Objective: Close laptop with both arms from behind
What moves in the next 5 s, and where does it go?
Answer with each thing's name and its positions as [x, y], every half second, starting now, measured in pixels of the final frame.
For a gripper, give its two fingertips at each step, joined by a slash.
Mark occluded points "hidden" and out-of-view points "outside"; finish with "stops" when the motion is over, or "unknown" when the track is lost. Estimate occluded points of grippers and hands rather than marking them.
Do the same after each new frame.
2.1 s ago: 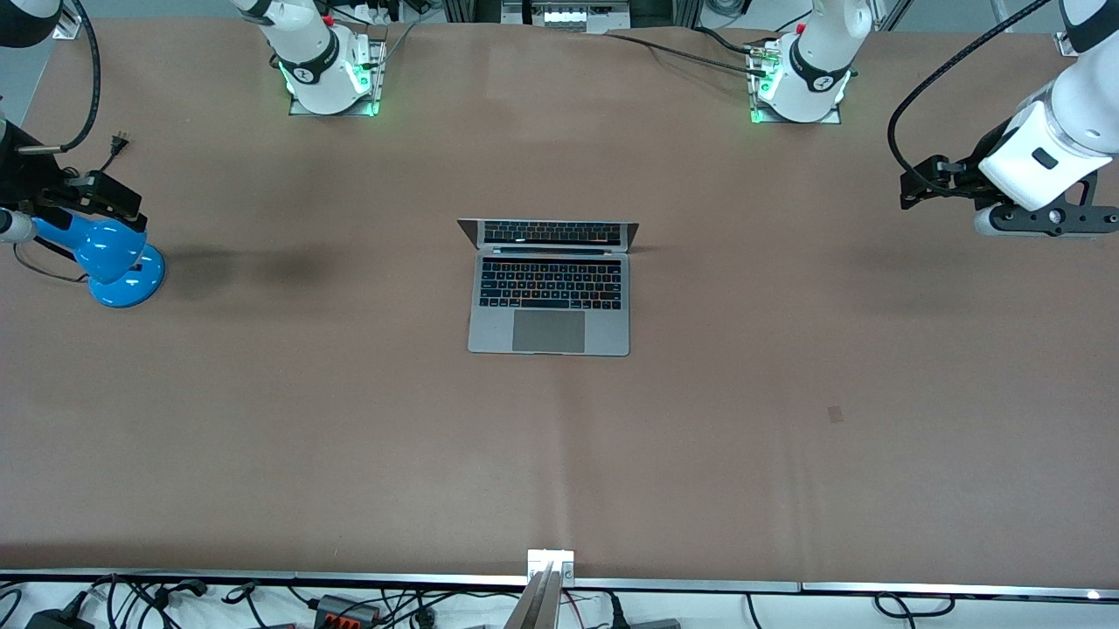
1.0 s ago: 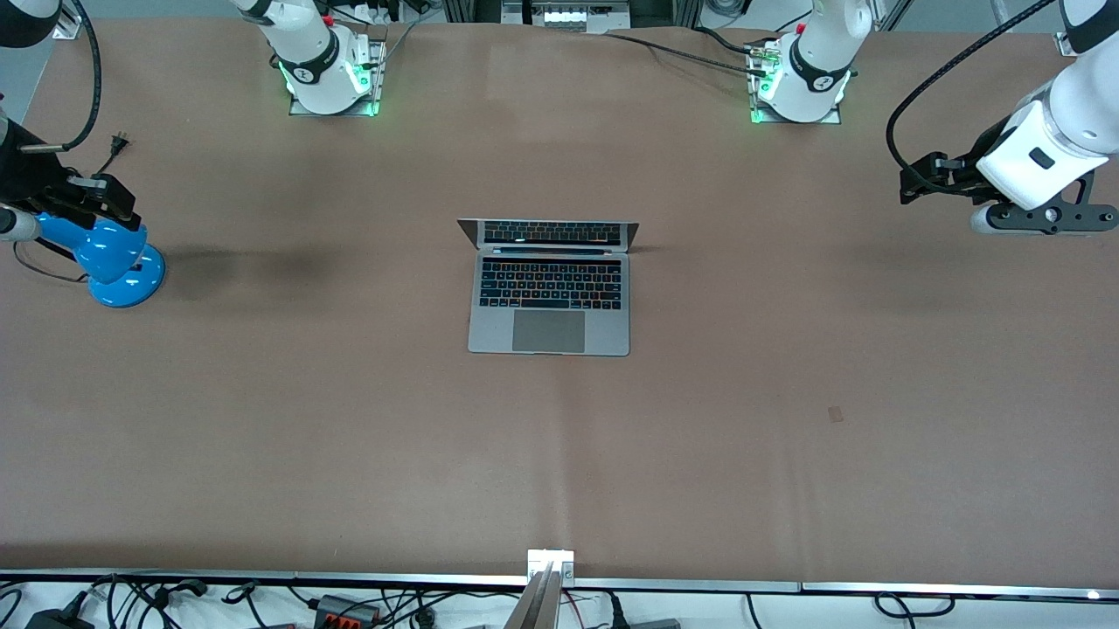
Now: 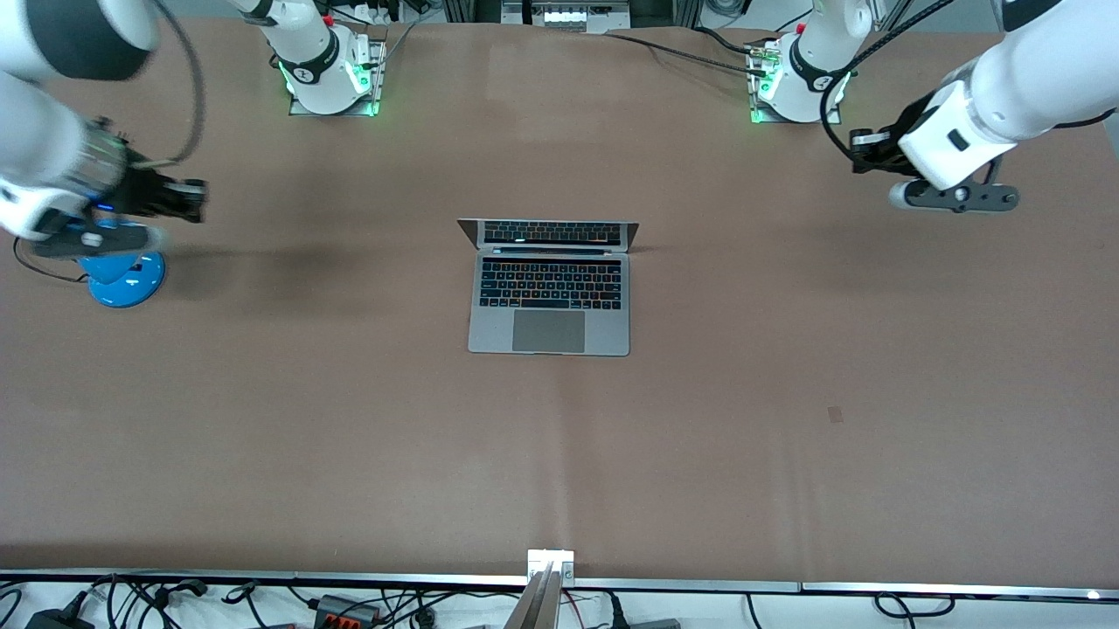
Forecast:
robot's left gripper: [856, 167]/[857, 167] [752, 197]/[752, 198] [655, 222]/[655, 222] [618, 218]/[618, 218] [624, 216]/[624, 216] [635, 195]/[635, 196] [624, 195]/[625, 195] [613, 215]/[613, 215] [613, 238]/[613, 238] [615, 264]/[616, 264] [620, 295]/[620, 295]
robot's right gripper: [193, 216]/[194, 216] [333, 205]/[334, 205] [420, 183]/[420, 182] [454, 176]/[455, 176] [459, 182]/[460, 182] [453, 192]/[454, 192] [472, 181]/[473, 181] [478, 206]/[479, 206] [480, 224]/[481, 224] [480, 263]/[480, 263] [484, 304]/[485, 304]

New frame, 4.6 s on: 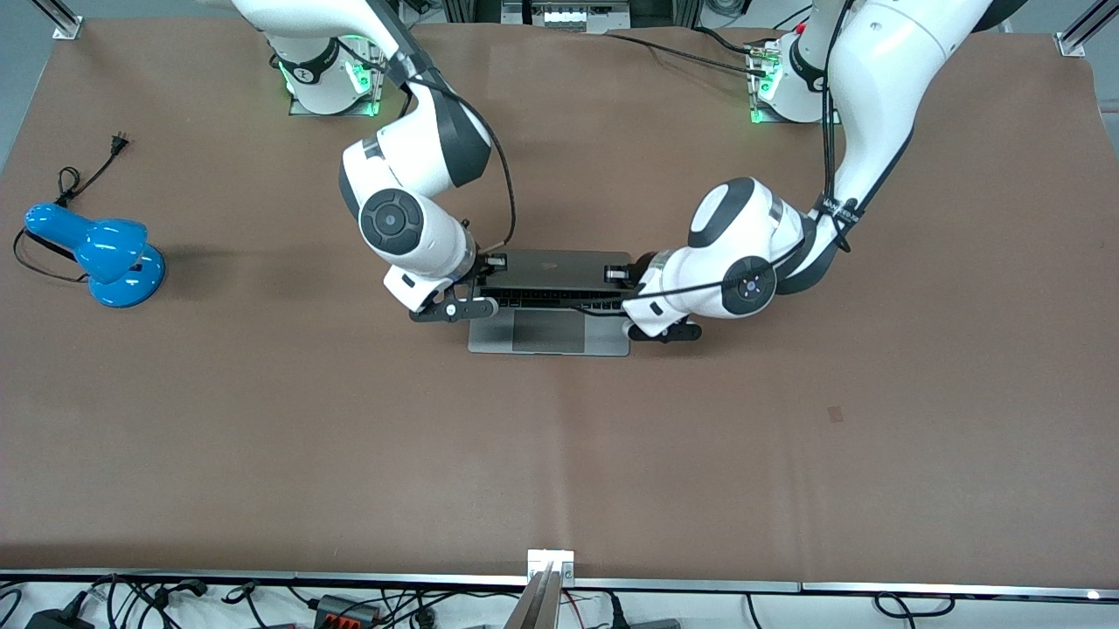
robot's left gripper: [617, 272]/[617, 272] [618, 300]/[618, 300] [616, 315]/[616, 315] [618, 324]/[618, 324] [630, 330]/[630, 330] [707, 311]/[709, 311] [786, 270]/[811, 268] [862, 225]/[914, 215] [852, 215]/[916, 203] [857, 222]/[924, 210] [876, 216]/[944, 210]
robot's right gripper: [480, 275]/[480, 275] [487, 313]/[487, 313] [491, 328]/[492, 328] [491, 330]/[491, 330] [490, 331]/[491, 331] [455, 343]/[456, 343] [373, 330]/[375, 330] [288, 327]/[328, 329] [169, 327]/[234, 337] [46, 304]/[114, 312] [56, 268]/[126, 274]

